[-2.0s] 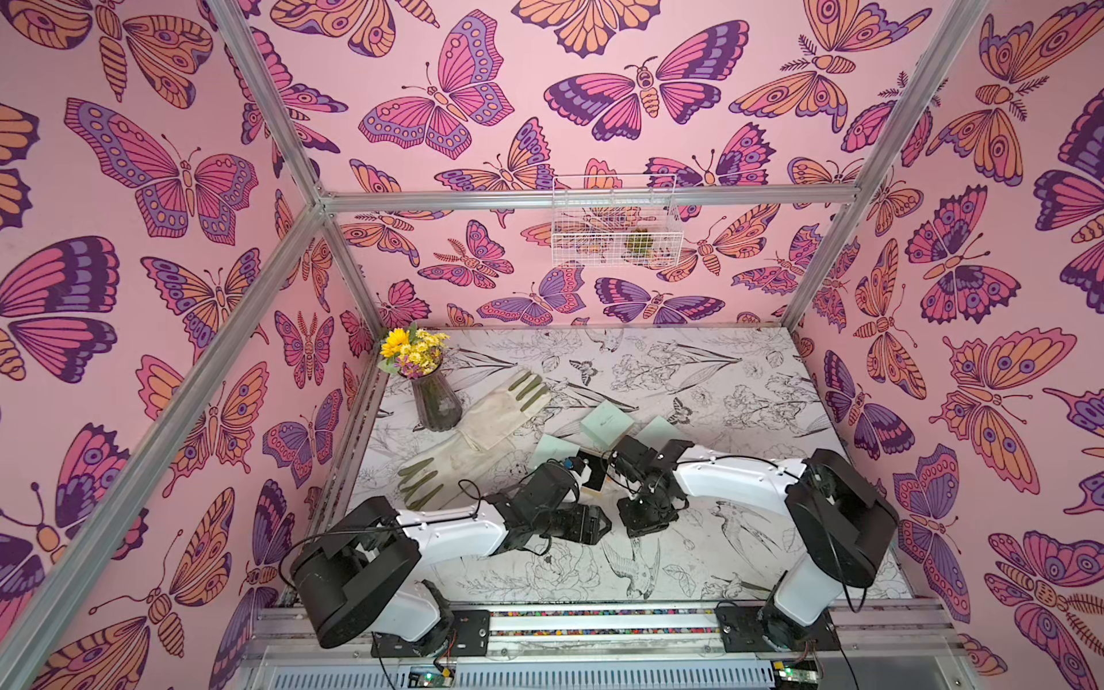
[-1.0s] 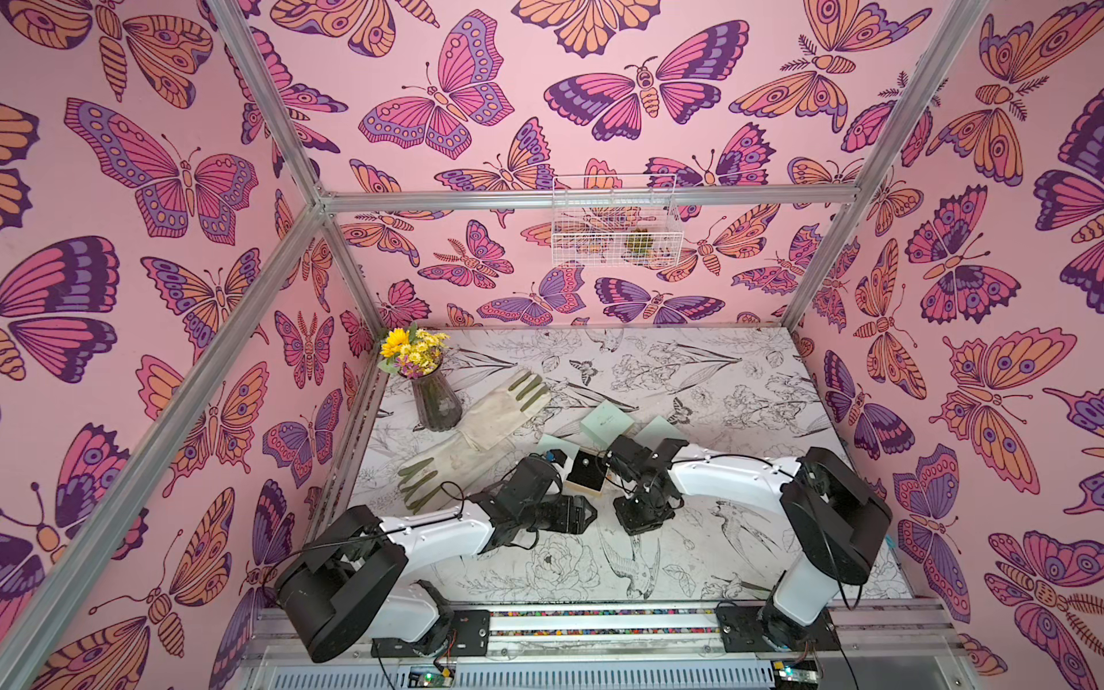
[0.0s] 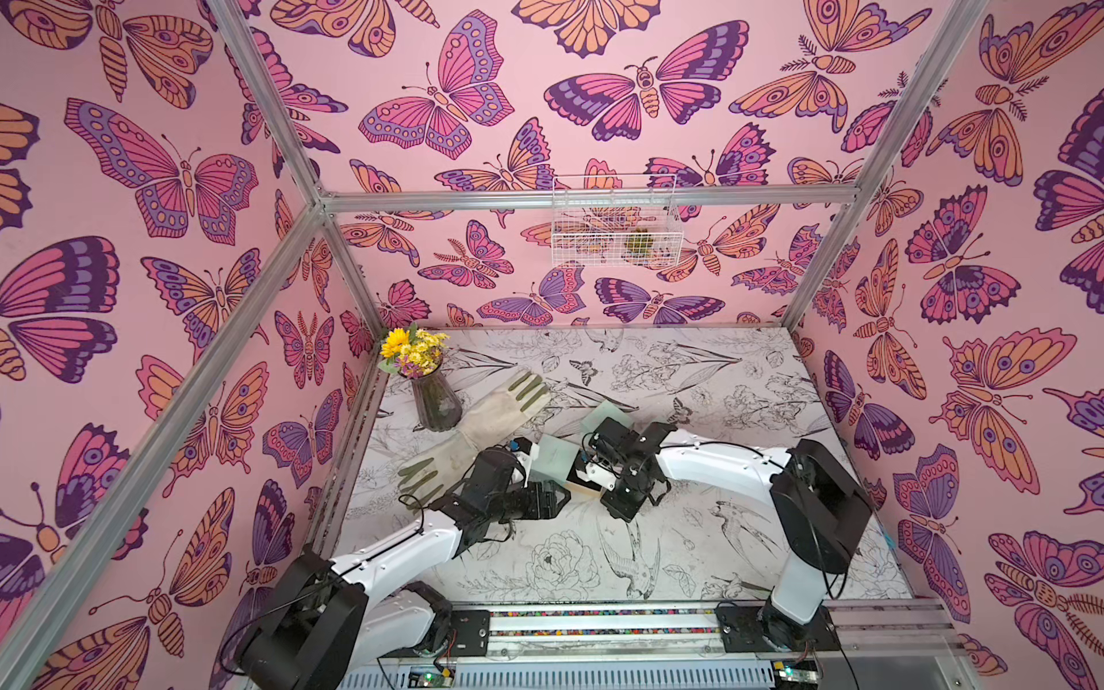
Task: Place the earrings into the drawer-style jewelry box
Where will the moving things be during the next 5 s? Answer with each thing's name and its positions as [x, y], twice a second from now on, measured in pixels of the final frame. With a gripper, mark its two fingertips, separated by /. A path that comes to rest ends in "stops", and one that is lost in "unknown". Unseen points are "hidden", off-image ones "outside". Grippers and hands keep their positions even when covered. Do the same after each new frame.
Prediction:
robot's left gripper: [543, 496]/[569, 495] [542, 502]/[567, 500] [544, 503]/[569, 501] [545, 503]/[570, 501] [546, 502]/[572, 500] [565, 518]/[592, 523] [569, 515]/[594, 519] [566, 507]/[591, 509] stops

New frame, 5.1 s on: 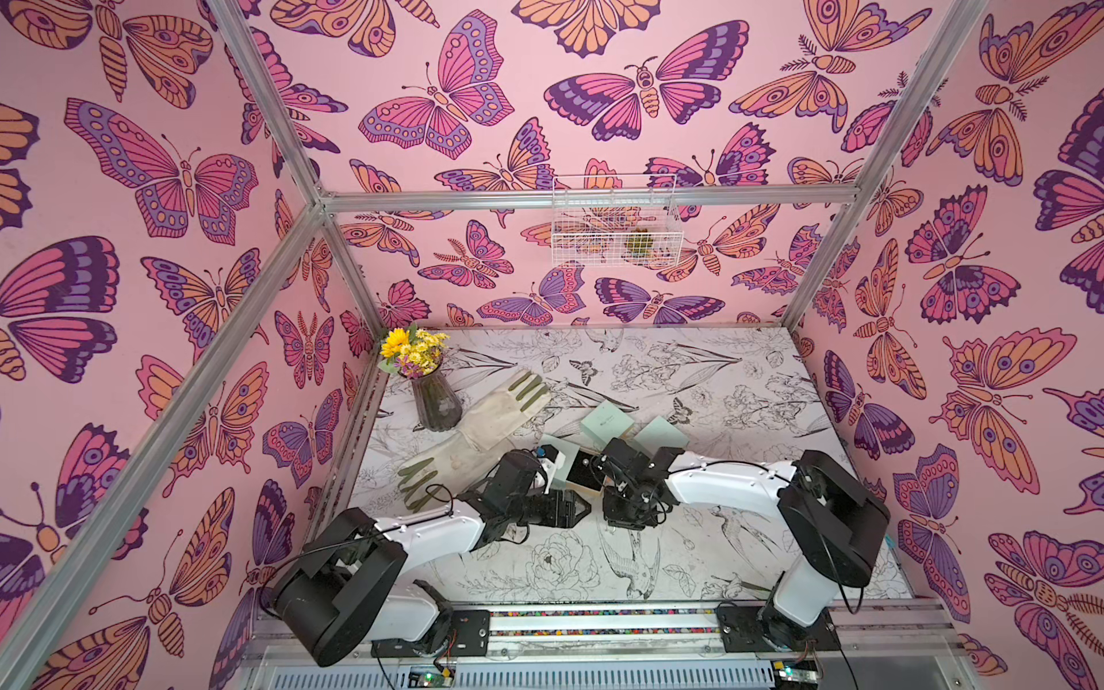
robot's left gripper: [566, 507]/[590, 508] [565, 506]/[589, 508] [565, 505]/[589, 507] [564, 504]/[588, 506] [569, 486]/[593, 487] [561, 458]/[584, 456] stops
robot's right gripper: [610, 523]/[619, 524] [611, 522]/[619, 523] [611, 522]/[619, 523] [612, 521]/[618, 521] [623, 505]/[627, 505] [607, 465]/[611, 464] [588, 460]/[592, 459] [587, 465]/[591, 464] stops

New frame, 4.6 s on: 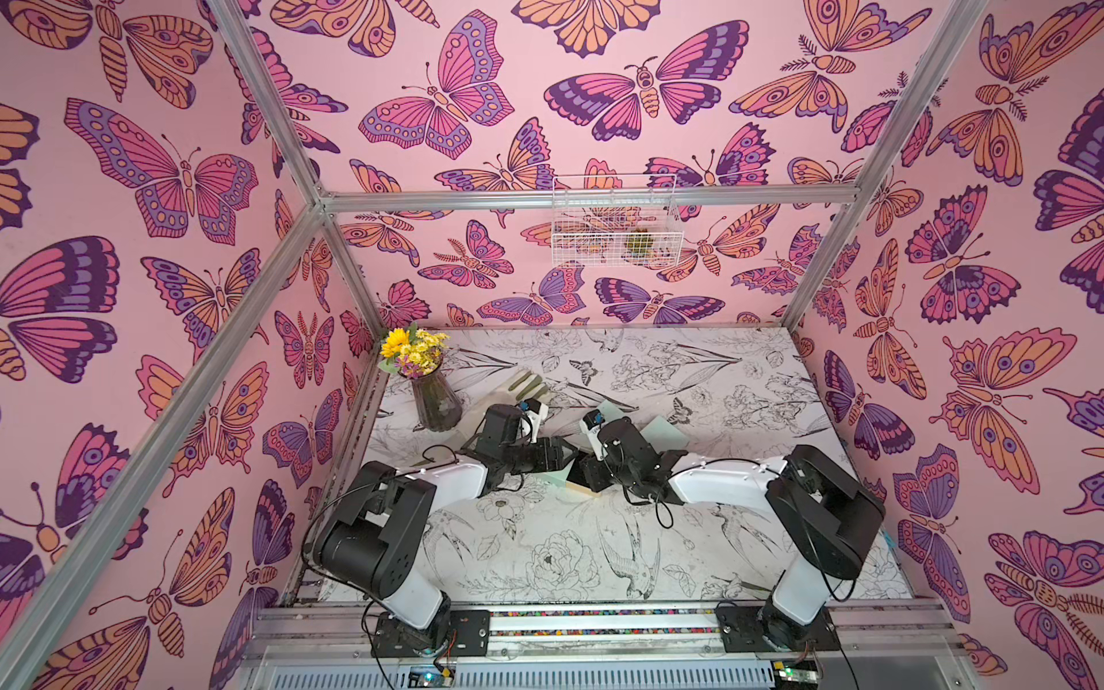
robot's left gripper: [556, 455]/[578, 452] [556, 455]/[577, 452] [556, 455]/[577, 452] [556, 455]/[578, 453] [556, 455]/[578, 453] [556, 455]/[578, 453] [557, 455]/[578, 453] [537, 434]/[562, 431] [530, 453]/[557, 449] stops
robot's right gripper: [580, 465]/[584, 463] [580, 469]/[583, 467] [579, 472]/[582, 470] [580, 475]/[583, 472] [578, 475]/[582, 472] [577, 475]/[586, 470] [582, 460]/[589, 456] [615, 466]/[617, 465] [612, 467]/[614, 466] [598, 471]/[601, 471] [578, 463]/[581, 462]

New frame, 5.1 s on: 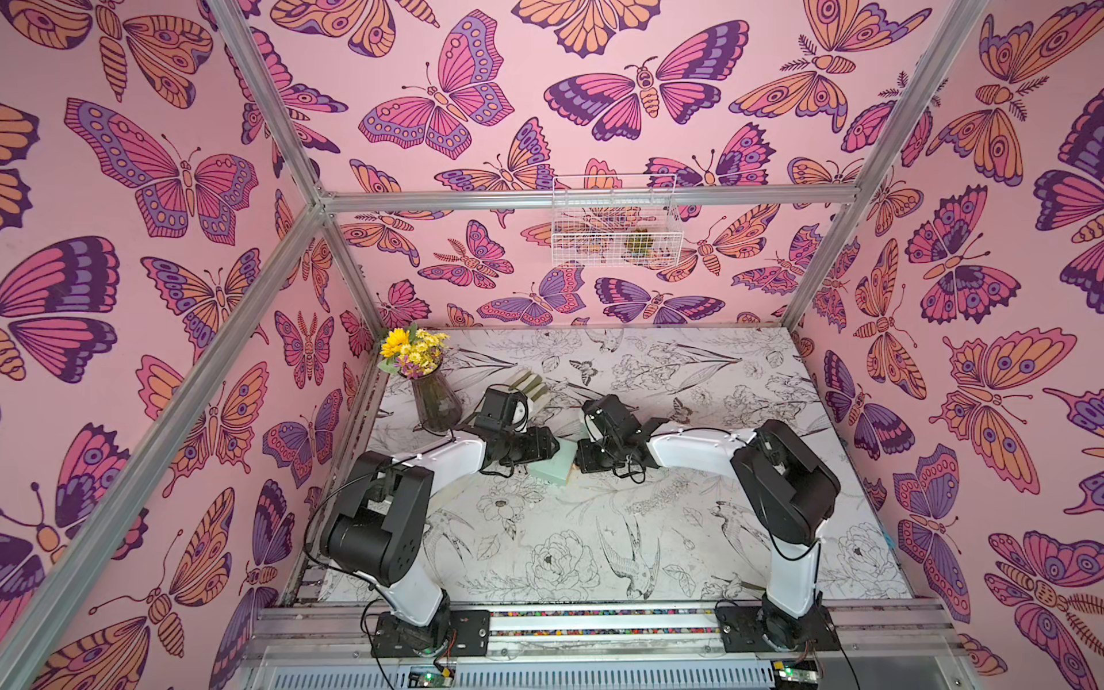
mint drawer jewelry box: hidden hidden hidden [605, 424] [604, 426] [596, 439] [585, 463] [578, 490] stops
robot's left gripper: [533, 452]/[559, 447] [519, 440]/[545, 431] [509, 428]/[542, 418] [542, 430]/[580, 431] [539, 428]/[578, 431] [537, 435]/[576, 438] [533, 446]/[572, 448] [533, 464]/[567, 465] [544, 481]/[572, 483] stops
robot's right gripper: [575, 462]/[578, 462] [558, 447]/[560, 447] [572, 442]/[584, 439] [608, 405]/[628, 403] [603, 406]/[619, 405] [597, 420]/[606, 419] [579, 443]/[586, 439] [576, 479]/[581, 473] [609, 484]/[617, 478] [602, 512]/[611, 505] [596, 510]/[603, 504]

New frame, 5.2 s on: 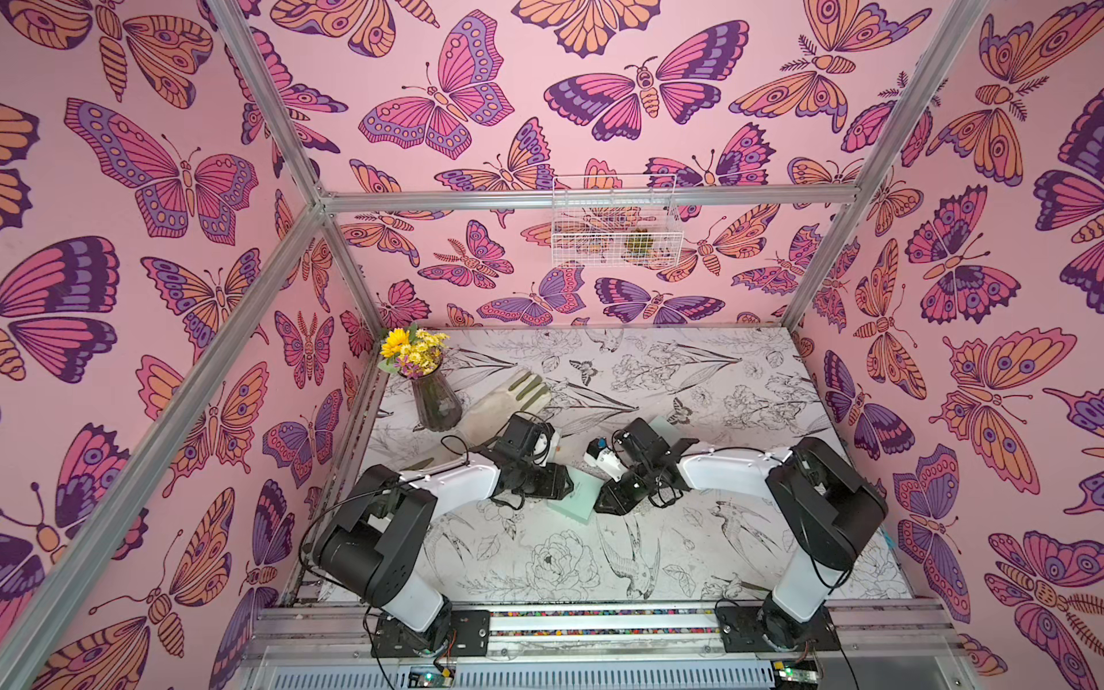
robot's left gripper: [551, 487]/[573, 489] [550, 487]/[572, 489] [549, 486]/[571, 488] [548, 485]/[571, 486] [546, 482]/[569, 484] [529, 469]/[556, 470] [540, 477]/[564, 480] [543, 474]/[566, 477] [545, 467]/[569, 470] stops
robot's right gripper: [595, 509]/[601, 505] [595, 508]/[595, 508] [600, 510]/[600, 510] [610, 514]/[610, 514] [617, 520]/[617, 520] [607, 517]/[607, 517] [594, 509]/[594, 509] stops

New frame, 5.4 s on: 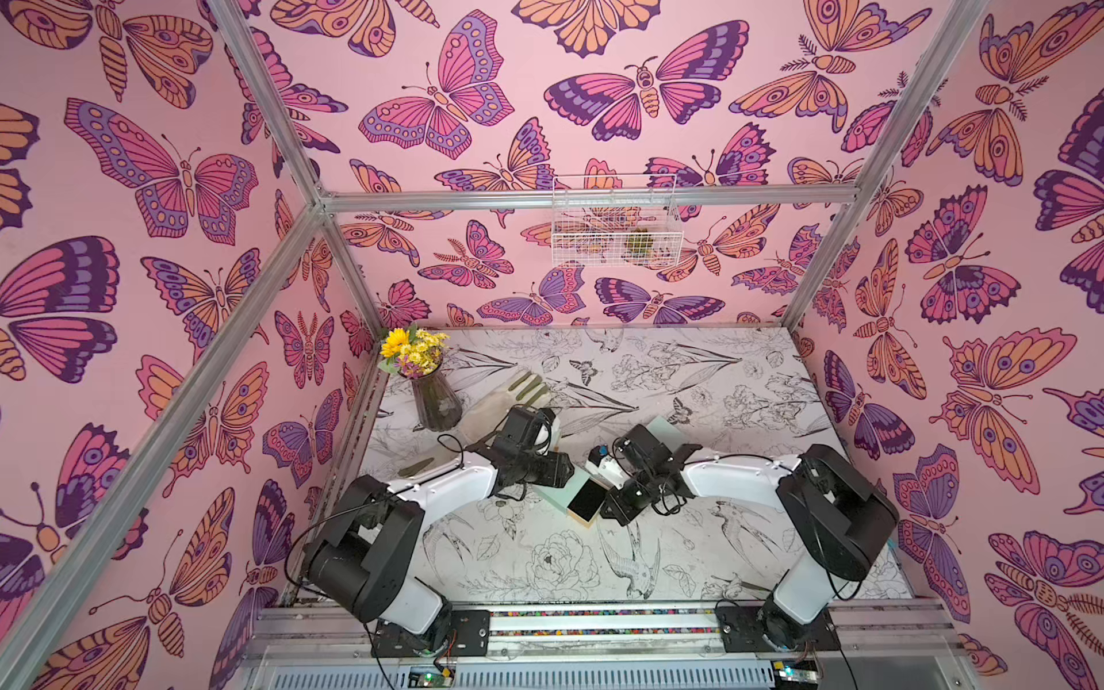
robot's left gripper: [550, 468]/[573, 471] [550, 468]/[573, 471] [550, 468]/[573, 471] [550, 467]/[574, 471] [547, 454]/[578, 460] [562, 491]/[594, 498] [575, 490]/[604, 497] [589, 495]/[616, 504] [588, 489]/[615, 497] [576, 486]/[601, 490] [577, 486]/[602, 490]
robot's right gripper: [602, 515]/[602, 515] [603, 519]/[603, 519] [604, 520]/[604, 520] [605, 524]/[609, 521] [621, 507]/[627, 503] [638, 521]/[644, 518] [649, 510]/[655, 509] [652, 512]/[656, 512] [638, 501]/[644, 500] [638, 510]/[644, 508] [638, 510]/[642, 509]

